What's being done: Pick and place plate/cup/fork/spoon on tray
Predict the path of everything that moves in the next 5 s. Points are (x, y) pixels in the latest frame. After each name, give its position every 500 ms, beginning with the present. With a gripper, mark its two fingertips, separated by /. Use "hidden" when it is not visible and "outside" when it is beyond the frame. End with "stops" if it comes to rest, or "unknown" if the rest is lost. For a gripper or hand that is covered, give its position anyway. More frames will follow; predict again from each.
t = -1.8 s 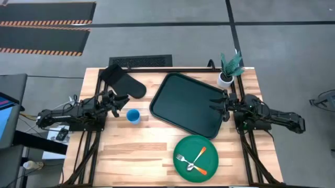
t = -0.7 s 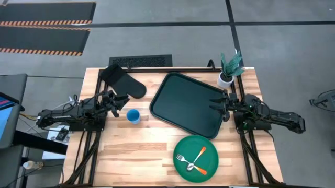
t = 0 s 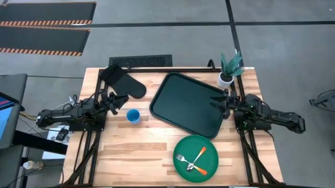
spoon with orange handle: (196, 159) (196, 159) (196, 159) (196, 159) (196, 159) (196, 159) (196, 159) (195, 158) (191, 144) (184, 129) (175, 112)
robot's left gripper: (129, 96)/(129, 97) (126, 92)/(126, 91) (119, 81)/(117, 81) (124, 79)/(124, 81) (124, 79)/(124, 83) (125, 81)/(126, 85) (126, 84)/(128, 88) (126, 83)/(128, 87) (125, 82)/(127, 85) (125, 82)/(127, 84) (145, 88)/(143, 92)
robot's right gripper: (210, 102)/(210, 97) (211, 99)/(210, 97) (221, 87)/(218, 85) (210, 108)/(210, 100) (209, 143)/(204, 134) (199, 163)/(193, 155) (197, 165)/(192, 157) (197, 159)/(196, 158) (196, 152)/(196, 152) (178, 109)/(178, 109) (173, 92)/(173, 92)

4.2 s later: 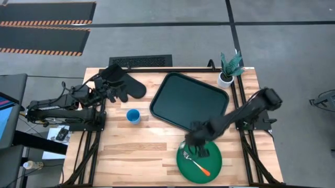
spoon with orange handle: (189, 138) (180, 122) (172, 106) (167, 100) (166, 100) (166, 98) (162, 98) (165, 99) stops
robot's left gripper: (124, 81)/(127, 84) (128, 82)/(127, 86) (152, 88)/(149, 92) (168, 91)/(165, 96) (169, 85)/(168, 90) (168, 86)/(168, 86) (163, 85)/(163, 85) (169, 93)/(169, 93) (172, 92)/(172, 92) (171, 92)/(171, 92) (169, 91)/(169, 91)
robot's right gripper: (192, 142)/(192, 142) (177, 94)/(177, 94) (170, 95)/(170, 95) (166, 99)/(166, 99) (166, 99)/(166, 99) (166, 98)/(166, 97) (178, 104)/(180, 100) (184, 102)/(186, 98) (184, 105)/(186, 101) stops

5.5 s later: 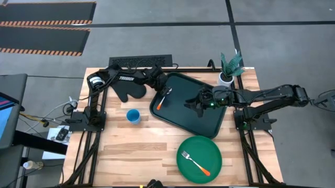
robot's left gripper: (169, 92)/(169, 92) (169, 92)/(169, 92) (169, 92)/(170, 92) (169, 92)/(171, 94) (164, 86)/(167, 88) (169, 90)/(172, 93) (171, 89)/(174, 91) (167, 91)/(169, 94) (157, 79)/(158, 83) (152, 85)/(154, 88) (152, 89)/(153, 92)
robot's right gripper: (184, 105)/(186, 101) (184, 105)/(186, 101) (184, 105)/(186, 101) (184, 105)/(186, 101) (184, 105)/(186, 102) (185, 106)/(187, 103) (185, 108)/(187, 105) (193, 139)/(194, 136) (189, 166)/(191, 163) (192, 164)/(194, 160) (190, 161)/(194, 154)

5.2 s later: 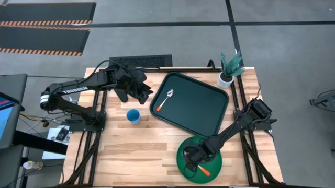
fork with orange handle: (196, 163) (196, 163) (197, 162) (198, 160) (198, 152) (193, 126) (190, 120) (187, 114) (184, 110) (182, 110) (178, 111)
robot's left gripper: (151, 88)/(153, 91) (151, 88)/(153, 91) (151, 87)/(153, 90) (151, 86)/(153, 89) (154, 85)/(157, 87) (167, 92)/(169, 92) (172, 95)/(174, 96) (176, 96)/(178, 97) (175, 95)/(177, 96) (176, 94)/(176, 95) (174, 95)/(174, 95)
robot's right gripper: (191, 161)/(195, 155) (190, 162)/(194, 156) (193, 160)/(196, 156) (194, 158)/(194, 158) (195, 147)/(195, 147) (191, 121)/(191, 121) (183, 111)/(183, 111) (182, 109)/(183, 109) (181, 105)/(182, 105) (180, 105)/(180, 105) (180, 108)/(184, 105)

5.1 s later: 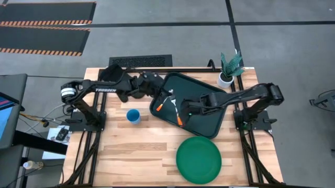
fork with orange handle: (176, 111) (174, 108) (171, 105) stops
green plate: (198, 160) (198, 160) (198, 160) (198, 160) (198, 160) (198, 160) (198, 160) (198, 160) (197, 155) (196, 149) (194, 143)
robot's left gripper: (172, 94)/(172, 94) (172, 87)/(172, 87) (178, 91)/(178, 91) (177, 90)/(177, 90) (177, 90)/(177, 90) (177, 90)/(177, 91) (176, 81)/(176, 82) (171, 75)/(169, 78) (171, 98)/(168, 104) (172, 100)/(170, 106) (172, 96)/(171, 102)
robot's right gripper: (183, 109)/(188, 105) (196, 107)/(204, 103) (195, 112)/(202, 108) (194, 113)/(201, 109) (194, 112)/(201, 108) (193, 112)/(201, 108) (196, 123)/(203, 119) (213, 156)/(221, 156) (215, 162)/(223, 160) (215, 169)/(215, 169) (215, 146)/(215, 146)

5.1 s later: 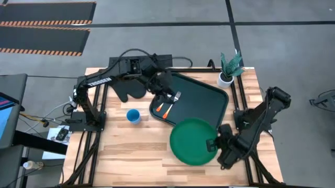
green plate: (194, 142) (189, 125) (186, 121) (190, 119) (199, 111) (202, 111) (202, 114) stops
robot's left gripper: (175, 97)/(174, 104) (178, 105)/(178, 111) (178, 104)/(178, 110) (170, 95)/(170, 102) (164, 92)/(164, 100) (161, 90)/(161, 98) (161, 91)/(160, 99) (159, 91)/(159, 99) (152, 90)/(152, 98) (127, 86)/(131, 92) (129, 103)/(134, 106)
robot's right gripper: (215, 139)/(215, 139) (209, 117)/(209, 117) (208, 116)/(208, 116) (207, 116)/(207, 116) (217, 106)/(217, 106) (218, 107)/(218, 107) (219, 112)/(219, 112) (217, 113)/(221, 113) (217, 106)/(223, 105) (187, 92)/(190, 91) (170, 107)/(174, 104)

